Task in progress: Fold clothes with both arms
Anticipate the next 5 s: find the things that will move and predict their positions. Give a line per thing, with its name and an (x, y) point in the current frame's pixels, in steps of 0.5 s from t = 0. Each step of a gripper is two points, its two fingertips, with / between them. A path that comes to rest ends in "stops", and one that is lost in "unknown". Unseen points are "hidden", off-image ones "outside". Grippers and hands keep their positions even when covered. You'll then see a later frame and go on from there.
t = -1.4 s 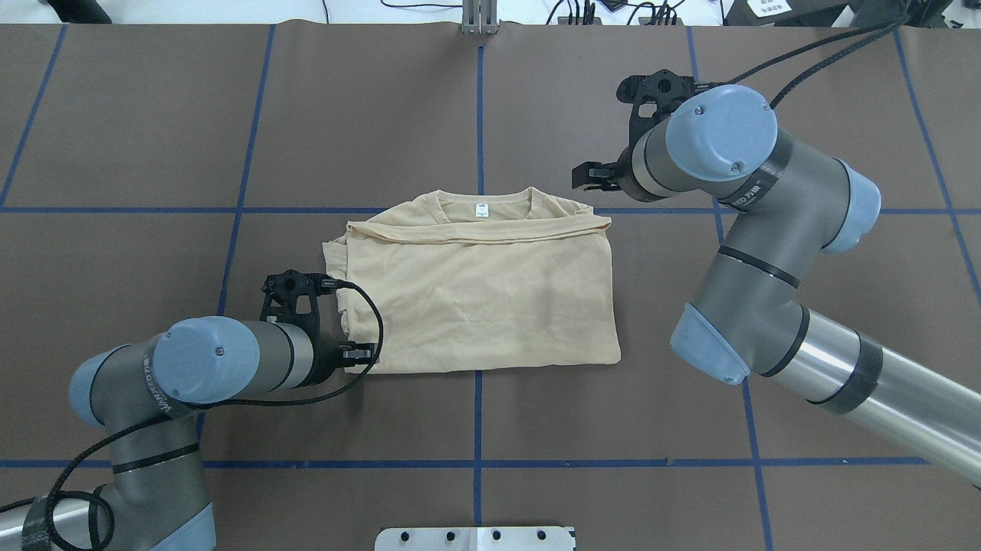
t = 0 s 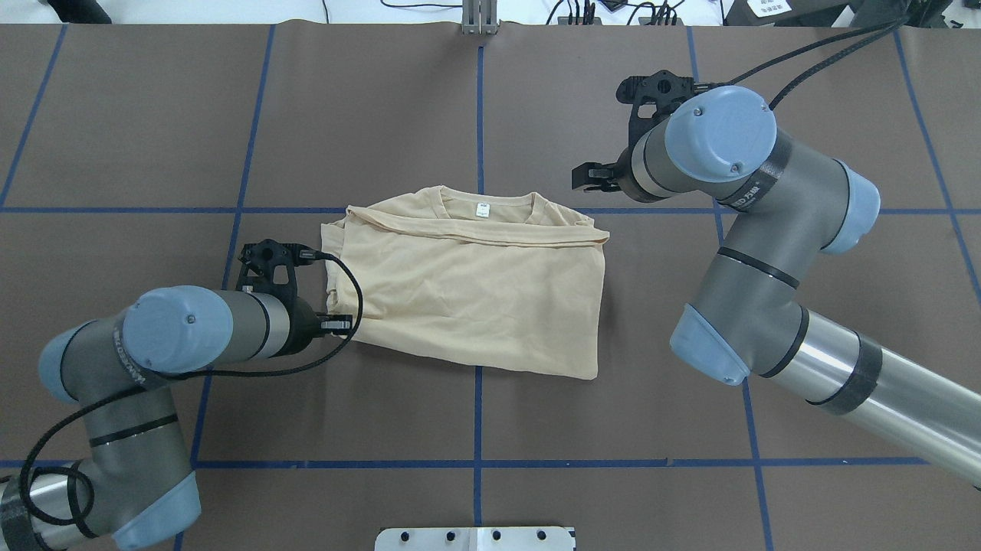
cream T-shirt: (468, 282) (445, 256) (423, 230) (403, 208) stops
robot's left gripper: (337, 321)/(338, 321) (298, 204)/(299, 205) (335, 117)/(336, 117) (306, 89)/(333, 97) (262, 91)/(310, 107) (256, 94)/(304, 110) stops
robot's right gripper: (588, 187)/(647, 186) (587, 187)/(646, 187) (585, 189)/(645, 189) (563, 196)/(621, 198) (491, 217)/(548, 228) (438, 241)/(492, 247) (430, 275)/(480, 267) (445, 300)/(490, 281) (456, 300)/(497, 278) (508, 292)/(547, 268) (536, 296)/(579, 272)

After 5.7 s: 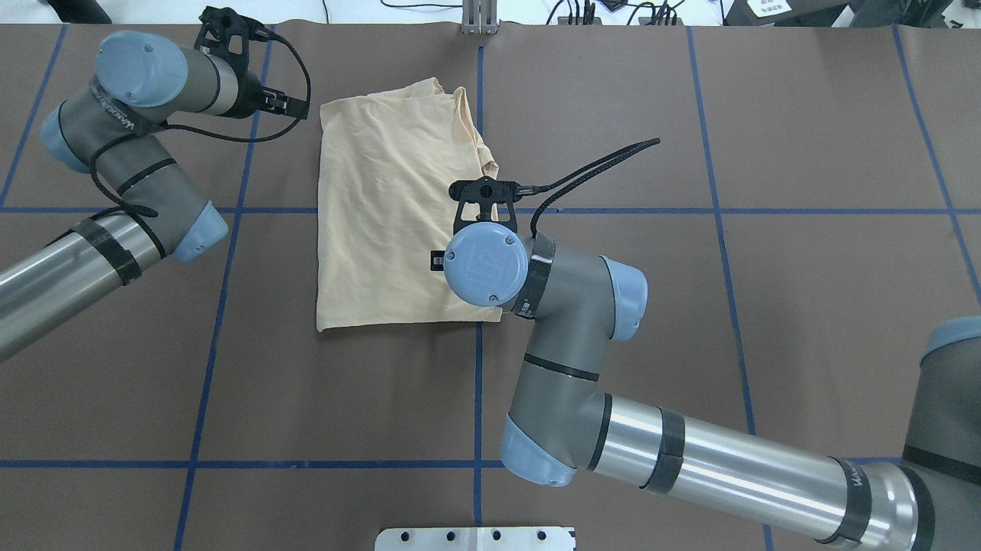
cream T-shirt: (406, 208) (406, 208) (406, 208) (406, 208) (406, 208) (408, 209) (426, 223) (451, 248) stops
robot's left gripper: (255, 95)/(304, 110) (254, 97)/(302, 113) (254, 99)/(302, 114) (254, 99)/(302, 114) (254, 99)/(302, 114) (254, 99)/(302, 114) (254, 99)/(302, 114) (260, 98)/(308, 113) (278, 121)/(325, 129) (297, 208)/(344, 206) (302, 309)/(348, 299)
robot's right gripper: (459, 261)/(510, 262) (463, 256)/(508, 263) (478, 255)/(508, 260) (485, 255)/(507, 258) (489, 255)/(505, 258) (496, 257)/(497, 257) (524, 270)/(525, 271) (543, 306)/(544, 306) (532, 319)/(558, 318) (514, 316)/(571, 315) (509, 309)/(568, 309)

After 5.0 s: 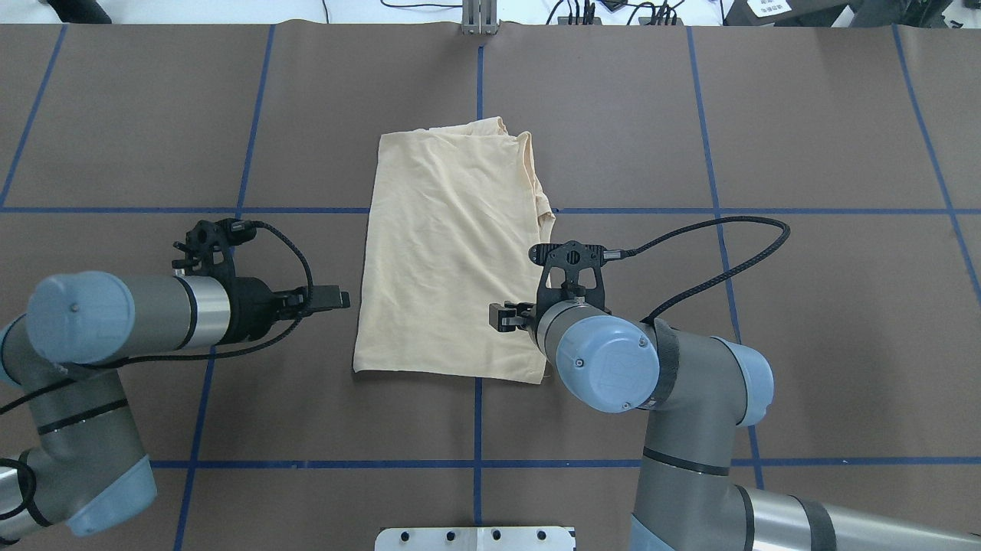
robot's left gripper: (303, 311)/(349, 301) (339, 356)/(376, 345) (345, 358)/(382, 348) (350, 362)/(383, 353) (357, 365)/(386, 357) (358, 366)/(385, 359) (365, 365)/(385, 360) (374, 363)/(380, 362) stops
robot's right gripper: (509, 309)/(568, 309) (511, 308)/(570, 308) (512, 308)/(571, 309) (513, 308)/(572, 309) (513, 308)/(572, 308) (513, 308)/(572, 309) (513, 309)/(572, 310) (515, 311)/(571, 312) (515, 315)/(568, 316) (524, 321)/(557, 325) (530, 319)/(556, 322)

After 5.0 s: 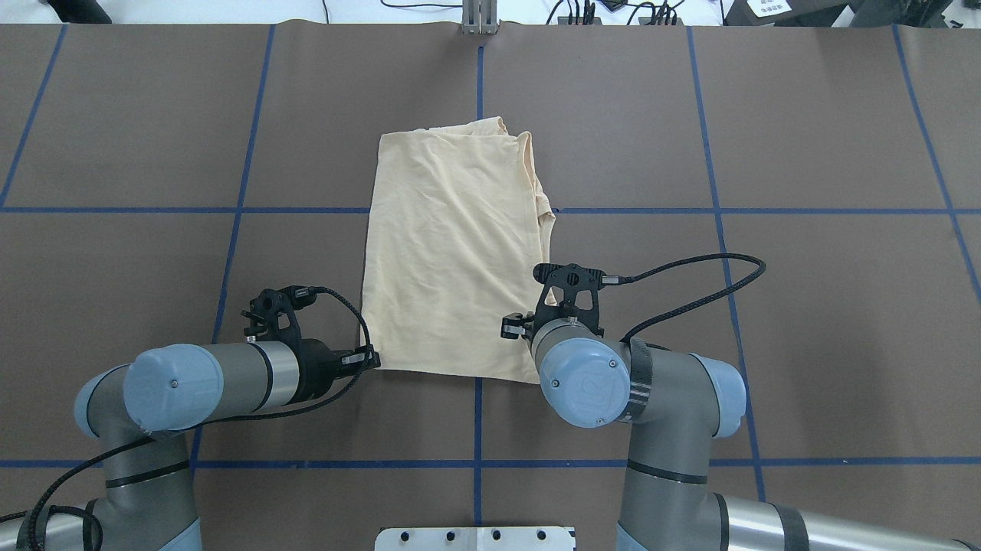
cream T-shirt: (455, 254) (455, 254) (455, 254) (455, 254) (455, 257) (454, 273) (458, 323) (462, 321) (458, 286) (456, 274) (455, 265)
robot's left gripper: (376, 359)/(378, 359) (376, 359)/(377, 359) (376, 360)/(378, 359) (376, 360)/(378, 360) (377, 359)/(379, 358) (368, 368)/(370, 367) (355, 425)/(357, 424) (379, 399)/(381, 399) (384, 295)/(386, 295) (369, 218)/(371, 217) (364, 204)/(371, 203)
robot's right gripper: (530, 319)/(556, 322) (529, 318)/(551, 320) (528, 316)/(549, 319) (532, 315)/(551, 317) (540, 316)/(541, 316) (539, 330)/(540, 330) (562, 384)/(563, 384) (555, 349)/(556, 349) (539, 279)/(540, 279) (533, 250)/(534, 250) (526, 239)/(539, 240)

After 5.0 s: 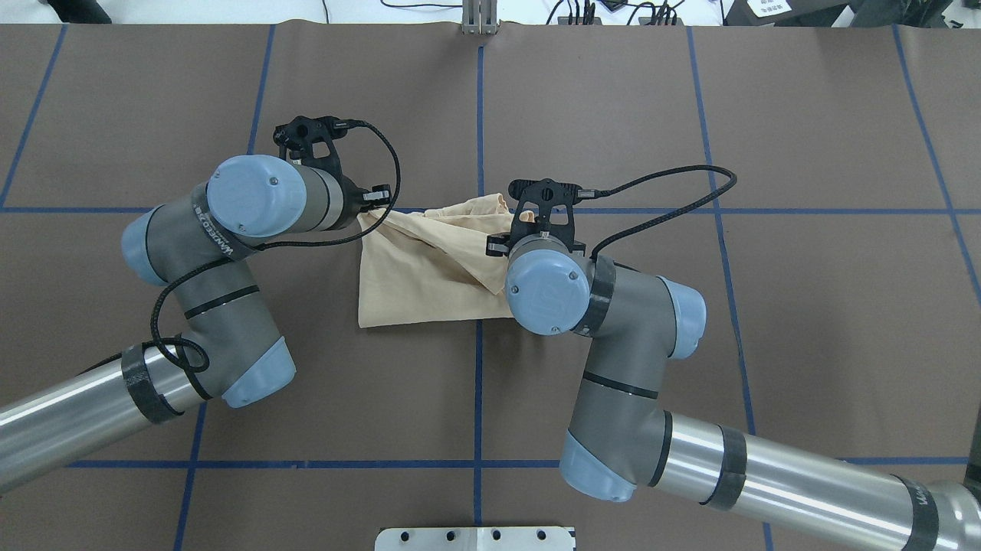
cream T-shirt: (455, 265) (455, 265) (455, 265) (456, 263) (459, 257) (462, 250) (464, 242) stops
robot's left gripper: (363, 203)/(371, 202) (300, 172)/(353, 176) (284, 166)/(338, 173) (284, 165)/(338, 173) (283, 165)/(337, 172) (283, 165)/(337, 172) (281, 166)/(336, 173) (273, 165)/(328, 172) (165, 168)/(227, 184) outside outside
robot's right gripper: (525, 239)/(539, 240) (470, 222)/(526, 227) (447, 261)/(500, 249) (442, 264)/(483, 249) (460, 242)/(479, 233) (496, 175)/(498, 174) (463, 153)/(506, 135) (464, 149)/(518, 132) (591, 154)/(651, 142) (806, 175)/(869, 159) outside

